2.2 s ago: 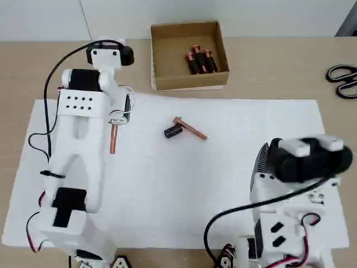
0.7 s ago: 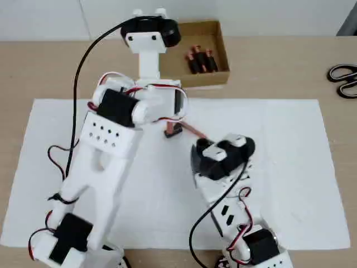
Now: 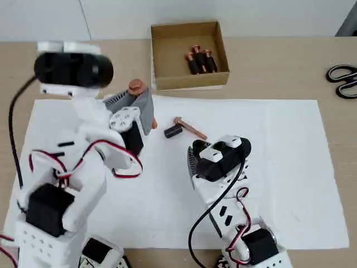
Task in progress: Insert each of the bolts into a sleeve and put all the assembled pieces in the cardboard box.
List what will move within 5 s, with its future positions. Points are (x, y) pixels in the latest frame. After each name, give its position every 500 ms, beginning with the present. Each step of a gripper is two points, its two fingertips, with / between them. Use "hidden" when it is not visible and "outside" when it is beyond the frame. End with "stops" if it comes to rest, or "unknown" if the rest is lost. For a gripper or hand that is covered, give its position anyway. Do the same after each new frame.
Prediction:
copper bolt: (144, 104) (163, 122) (177, 124) (181, 122) (186, 127) (186, 129) (186, 131) (186, 133) (187, 138) (187, 144) (187, 149)
black sleeve: (200, 148) (194, 153) (192, 154) (192, 154) (192, 155) (192, 155) (192, 155) (191, 156) (191, 156) (191, 156) hidden
left gripper: (132, 91)/(147, 89) (154, 110)/(167, 109) (170, 112)/(182, 112) (174, 110)/(187, 110) (179, 114)/(192, 116) (180, 116)/(194, 118) (180, 119)/(193, 120) (180, 121)/(193, 123) (180, 128)/(193, 130) (181, 135)/(194, 138) (181, 141)/(194, 143)
right gripper: (190, 147)/(206, 142) (184, 153)/(200, 146) (183, 154)/(199, 147) (183, 154)/(199, 147) (183, 155)/(198, 149) stops

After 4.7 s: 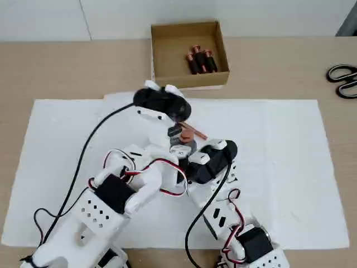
copper bolt: (187, 146) (187, 150) (188, 151) (190, 155) (190, 159) (208, 150) hidden hidden hidden hidden (173, 68)
black sleeve: (191, 156) hidden hidden hidden hidden hidden hidden hidden hidden hidden (176, 72)
left gripper: (181, 138)/(194, 141) (181, 142)/(194, 145) (181, 143)/(194, 146) (179, 143)/(198, 148) (151, 125)/(176, 125) (65, 131)/(94, 120) (9, 166)/(36, 151) (8, 188)/(26, 177) (16, 191)/(28, 185) (23, 192)/(33, 189) (27, 194)/(36, 191)
right gripper: (182, 156)/(197, 150) (181, 157)/(196, 150) (181, 156)/(196, 150) (182, 156)/(197, 149) (182, 156)/(197, 149) (200, 145)/(216, 140) (215, 101)/(232, 97) (204, 57)/(218, 53) (186, 53)/(197, 51) (179, 64)/(191, 61) (178, 64)/(194, 60)

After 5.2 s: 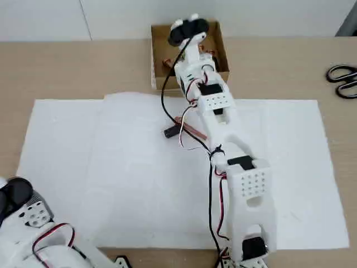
left gripper: (27, 194)/(36, 191) (17, 181)/(26, 177) (28, 180)/(36, 176) (39, 179)/(47, 175) (48, 178)/(56, 174) stops
right gripper: (178, 62)/(196, 58) (189, 42)/(206, 38) (217, 70)/(235, 66) (246, 97)/(264, 95) (265, 122)/(285, 119) (248, 134)/(269, 126) (231, 146)/(252, 133) (201, 142)/(219, 128) (176, 140)/(190, 127) (168, 137)/(182, 125) (169, 137)/(177, 123)

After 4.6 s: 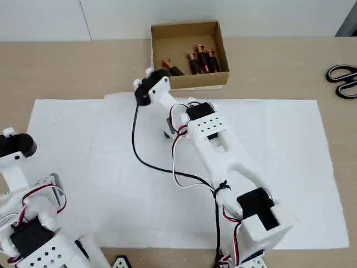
black sleeve: (173, 131) hidden hidden hidden hidden hidden hidden hidden (221, 141) (218, 151) (218, 151)
right gripper: (167, 136)/(181, 124) (170, 137)/(176, 123) (172, 138)/(172, 123) (173, 138)/(172, 123) (173, 135)/(172, 124) (172, 130)/(171, 119) (172, 125)/(177, 115) (185, 124)/(195, 118) (214, 140)/(227, 138) (211, 150)/(224, 148) (208, 150)/(226, 148)

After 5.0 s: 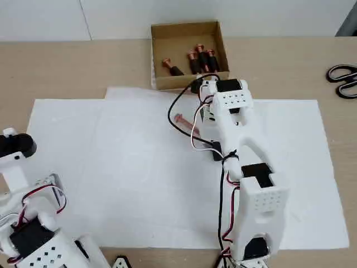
black sleeve: (218, 151) (217, 151) (217, 151) (220, 150) (224, 142) (237, 125) (251, 138) (262, 145) (274, 149) (288, 152) (296, 154)
left gripper: (48, 178)/(56, 174) (48, 178)/(56, 174) (48, 178)/(56, 174) (48, 178)/(56, 174) (49, 177)/(57, 174) (56, 170)/(64, 167) (80, 139)/(96, 137) (138, 131)/(154, 134) (161, 129)/(175, 130) (173, 127)/(184, 123) (177, 123)/(187, 118)
right gripper: (208, 150)/(226, 148) (205, 152)/(224, 150) (205, 154)/(223, 151) (214, 151)/(226, 148) (218, 141)/(231, 139) (231, 124)/(244, 123) (244, 136)/(258, 136) (254, 143)/(269, 144) (267, 145)/(282, 147) (281, 148)/(295, 151) (289, 149)/(304, 153)

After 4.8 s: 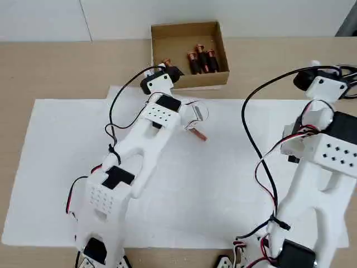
copper bolt: (190, 128) (179, 125) (168, 122) (161, 123) (159, 131) (157, 139) (157, 138) (157, 126) (143, 119) (128, 112) (114, 105)
black sleeve: (296, 154) (296, 154) (296, 154) (296, 153) (297, 153) (297, 152) (297, 151) (302, 126) hidden hidden hidden
left gripper: (180, 126)/(190, 119) (172, 119)/(181, 116) (164, 113)/(172, 112) (159, 113)/(167, 115) (158, 122)/(167, 126) (157, 132)/(168, 137) (158, 130)/(167, 133) (158, 116)/(166, 119) (142, 107)/(150, 109) (126, 98)/(135, 100) (110, 90)/(119, 90)
right gripper: (289, 149)/(303, 153) (289, 149)/(304, 153) (289, 149)/(304, 153) (290, 149)/(304, 153) (290, 148)/(304, 152) (290, 147)/(305, 151) (290, 146)/(305, 150) (293, 125)/(310, 126) (285, 135)/(301, 136) (276, 145)/(293, 145) (268, 156)/(284, 155)

